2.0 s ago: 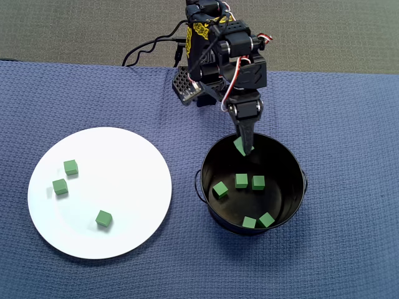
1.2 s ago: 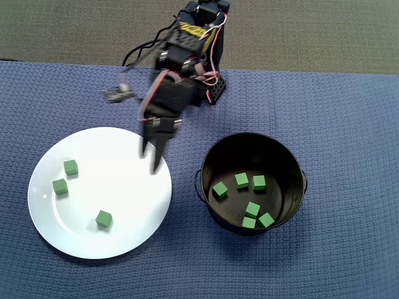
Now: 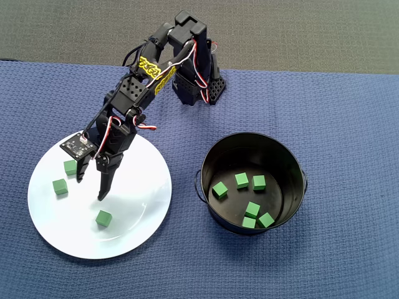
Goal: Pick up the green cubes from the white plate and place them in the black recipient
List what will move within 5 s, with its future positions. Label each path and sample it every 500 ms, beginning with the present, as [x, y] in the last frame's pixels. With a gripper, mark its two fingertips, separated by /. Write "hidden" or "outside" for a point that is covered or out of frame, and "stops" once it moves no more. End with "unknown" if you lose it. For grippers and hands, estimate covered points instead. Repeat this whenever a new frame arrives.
green cube: [104, 219] [104, 219] [104, 219] [104, 219] [104, 219] [104, 219] [103, 218] [105, 207] [141, 195] [215, 203] [275, 208]
gripper: [79, 186]/[92, 196] [81, 204]/[94, 213] [94, 216]/[108, 223] [96, 220]/[109, 227] [94, 219]/[107, 226] [95, 220]/[105, 225] [96, 220]/[100, 222] [96, 213]/[97, 215] [132, 183]/[133, 184] [236, 158]/[237, 159] [240, 159]/[253, 169]

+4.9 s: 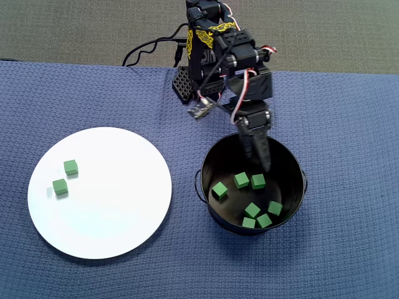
green cube: [71, 168] [71, 168] [71, 168] [71, 168] [71, 168] [71, 168] [71, 168] [71, 168] [71, 165] [85, 158] [159, 161]
gripper: [252, 158]/[265, 169] [133, 167]/[144, 178] [64, 165]/[65, 179] [70, 165]/[66, 180] [67, 157]/[65, 171] [59, 154]/[57, 166] [63, 161]/[62, 172] [69, 163]/[68, 172] [69, 164]/[69, 167] [75, 153]/[75, 155] [159, 167]/[158, 169]

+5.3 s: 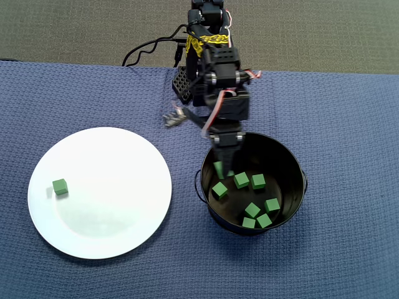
green cube: [224, 169] [240, 191] [246, 201] stops
green cube: [60, 187] [60, 187] [60, 187] [60, 187] [60, 187] [60, 187] [60, 187] [60, 187] [60, 185] [110, 166] [160, 147]
green cube: [258, 181] [263, 176] stops
gripper: [221, 171]/[222, 172] [238, 171]/[249, 181] [116, 175]/[124, 188] [79, 178]/[85, 191] [76, 174]/[76, 185] [69, 178]/[67, 189] [63, 179]/[62, 190] [55, 183]/[55, 192] [58, 183]/[58, 190] [55, 179]/[55, 181] [113, 155]/[112, 156]

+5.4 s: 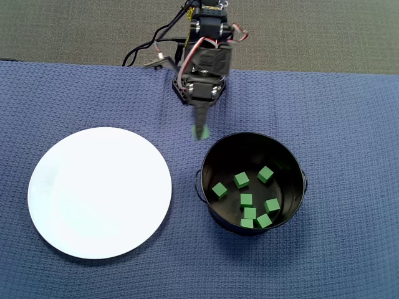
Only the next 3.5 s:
green cube: [201, 132] [220, 140] [246, 168] [244, 172] [242, 175] stops
green cube: [241, 181] [241, 181] [241, 181] [241, 184] [240, 188] stops
gripper: [198, 137]/[197, 138] [219, 141]/[220, 143] [245, 167]/[247, 169] [238, 148]/[239, 150] [203, 131]/[203, 131] [190, 126]/[190, 126] [187, 128]/[187, 129] [186, 133]/[185, 135]

